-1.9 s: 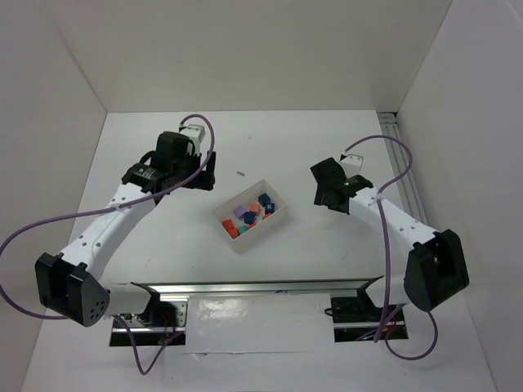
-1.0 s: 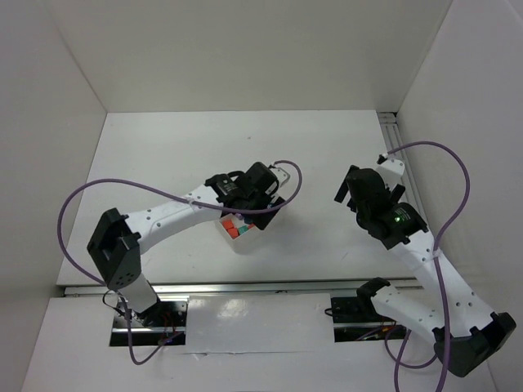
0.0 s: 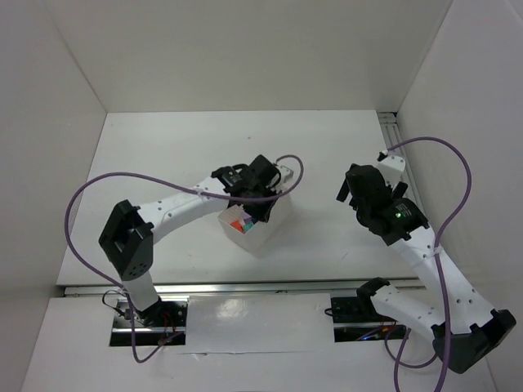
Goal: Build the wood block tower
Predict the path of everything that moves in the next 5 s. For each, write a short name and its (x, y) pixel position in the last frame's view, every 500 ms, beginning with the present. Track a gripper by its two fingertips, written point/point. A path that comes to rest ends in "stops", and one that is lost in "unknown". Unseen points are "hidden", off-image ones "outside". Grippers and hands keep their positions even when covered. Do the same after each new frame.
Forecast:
white perforated bin: (255, 215) (280, 191) (297, 188) (299, 191) (305, 187) (303, 183) (322, 185) (326, 186) (272, 134) (199, 153) (157, 175)
red cube: (235, 225) hidden hidden hidden hidden hidden (281, 228) (267, 246) stops
purple cube: (247, 218) hidden hidden hidden hidden hidden (284, 204) (284, 205) (284, 205) (284, 205) hidden
dark blue cube: (254, 220) hidden hidden hidden hidden hidden (293, 190) stops
green cube: (248, 227) hidden hidden hidden hidden hidden hidden hidden (267, 163) stops
red cube: (240, 230) hidden hidden hidden hidden hidden hidden hidden (278, 169) stops
robot's left gripper: (267, 218)/(267, 218) (284, 178)/(284, 178) (294, 174)/(294, 174) (292, 176)/(292, 176) (301, 172)/(301, 172) (293, 169)/(293, 169) (318, 173)/(318, 173) (321, 174)/(321, 174) (292, 152)/(292, 152) (193, 151)/(193, 151) (170, 171)/(170, 171)
robot's right gripper: (350, 190)/(379, 201) (351, 184)/(381, 195) (351, 185)/(381, 196) (346, 187)/(376, 197) (344, 188)/(374, 197) (346, 188)/(376, 198) (348, 189)/(378, 199) (350, 186)/(381, 196) (357, 161)/(389, 174) (322, 184)/(350, 191) (277, 226)/(304, 226)

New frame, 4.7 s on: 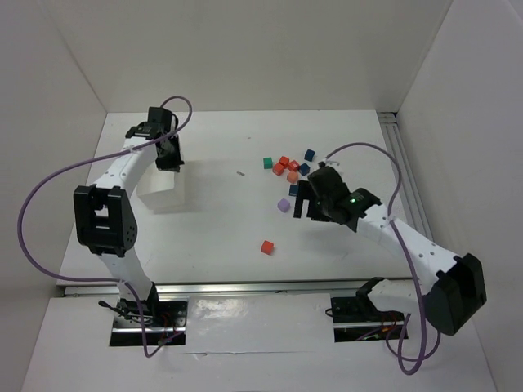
white perforated bin: (162, 180) (153, 171) (145, 163) stops
red cube: (267, 247) (267, 247) (267, 247) (267, 247) (266, 247) (265, 249) (265, 248) hidden (270, 210) stops
robot's left gripper: (178, 170)/(178, 170) (163, 161)/(163, 161) (158, 156)/(182, 154) (171, 151)/(198, 150) (181, 158)/(205, 158) (193, 168)/(217, 171) (197, 169)/(221, 173) (196, 169)/(219, 173) (178, 165)/(202, 165) (179, 167)/(203, 166) (180, 169)/(203, 168)
robot's right gripper: (296, 211)/(323, 214) (269, 230)/(296, 228) (257, 244)/(283, 239) (256, 245)/(276, 242) (261, 242)/(270, 242) (260, 245)/(276, 245) (259, 248)/(269, 248) (254, 233)/(263, 232) (260, 213)/(277, 209) (273, 188)/(292, 188) (283, 188)/(304, 189)

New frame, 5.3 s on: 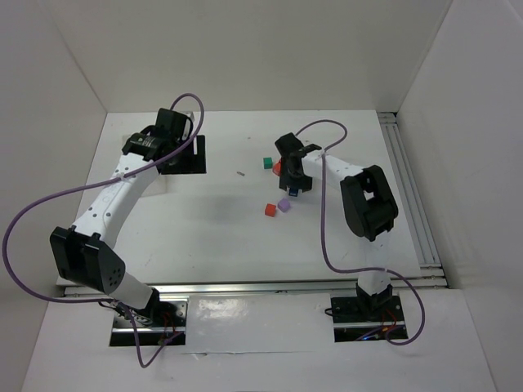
purple cube: (284, 205) (284, 205) (282, 206) (279, 210) (276, 213) stops
dark blue cube: (293, 190) (297, 196) (300, 206) (294, 206) (287, 205) stops
orange cube: hidden hidden (292, 176) hidden hidden hidden (292, 176) (292, 176) (292, 176) (296, 181) (302, 196)
robot's left gripper: (181, 171)/(204, 170) (181, 174)/(204, 174) (199, 186)/(218, 186) (202, 190)/(220, 189) (207, 192)/(225, 192) (228, 209)/(242, 208) (230, 209)/(241, 207) (227, 210)/(239, 208) stops
robot's right gripper: (288, 189)/(303, 190) (295, 194)/(304, 195) (297, 202)/(306, 203) (288, 196)/(296, 197) (281, 207)/(294, 207) (284, 200)/(300, 201) (291, 165)/(310, 169) (288, 172)/(302, 176) (288, 174)/(301, 177) (291, 179)/(299, 181) (303, 206)/(311, 207)

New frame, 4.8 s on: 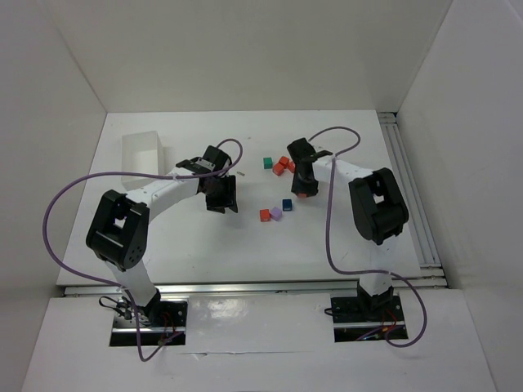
orange cube: (302, 192) (302, 202) (303, 206) (303, 206) (303, 206) (302, 206) (298, 205) (295, 204) hidden hidden (295, 204)
robot's left gripper: (225, 211)/(237, 210) (225, 212)/(237, 210) (236, 221)/(240, 220) (251, 218)/(251, 218) (259, 217)/(259, 217) (259, 218)/(259, 218) (259, 218)/(259, 218) (256, 218)/(256, 218) (251, 216)/(251, 216) (250, 219)/(250, 219) (258, 223)/(258, 223)
robot's right gripper: (299, 194)/(307, 195) (296, 208)/(308, 209) (295, 201)/(309, 202) (314, 199)/(321, 201) (311, 207)/(317, 208) (307, 207)/(313, 209) (302, 204)/(309, 206) (293, 219)/(299, 220) (276, 215)/(282, 215) (274, 211)/(281, 211) (294, 197)/(305, 199)

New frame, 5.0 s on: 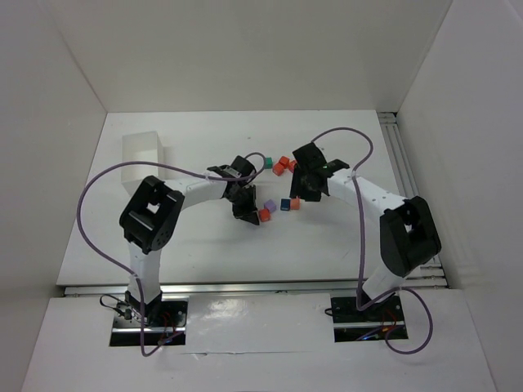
robot's left gripper: (258, 223)/(258, 223) (256, 217)/(256, 217) (229, 210)/(229, 210) (225, 212)/(225, 212) (225, 212)/(225, 212) (235, 214)/(235, 214) (222, 210)/(222, 210) (222, 210)/(222, 210) (237, 226)/(237, 226) (254, 220)/(254, 220) (257, 217)/(257, 217)
robot's right gripper: (294, 197)/(305, 199) (304, 197)/(316, 199) (263, 194)/(278, 191) (265, 200)/(279, 196) (269, 199)/(279, 196) (264, 198)/(280, 194) (260, 222)/(274, 217) (260, 221)/(271, 217) (267, 207)/(280, 205) (302, 192)/(315, 193) (303, 195)/(316, 197)

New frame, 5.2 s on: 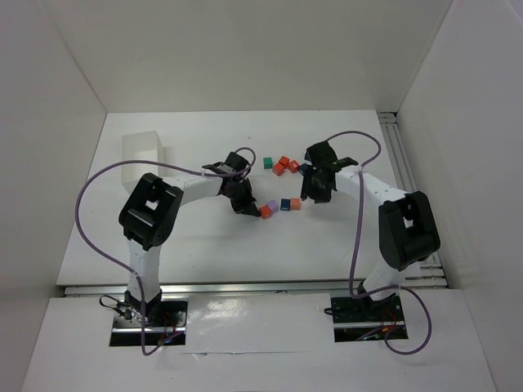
robot's left gripper: (259, 215)/(259, 215) (259, 212)/(259, 212) (260, 210)/(260, 210) (261, 207)/(261, 207) (260, 206)/(260, 206) (237, 198)/(237, 198) (226, 198)/(226, 198) (227, 201)/(227, 201) (229, 202)/(229, 202) (242, 211)/(242, 211) (256, 217)/(256, 217)
robot's right gripper: (304, 198)/(315, 201) (309, 198)/(317, 200) (305, 204)/(312, 206) (301, 203)/(309, 204) (300, 202)/(307, 204) (301, 199)/(307, 200) (268, 226)/(268, 226) (265, 218)/(265, 218) (265, 212)/(265, 212) (306, 193)/(306, 193) (313, 194)/(313, 194)

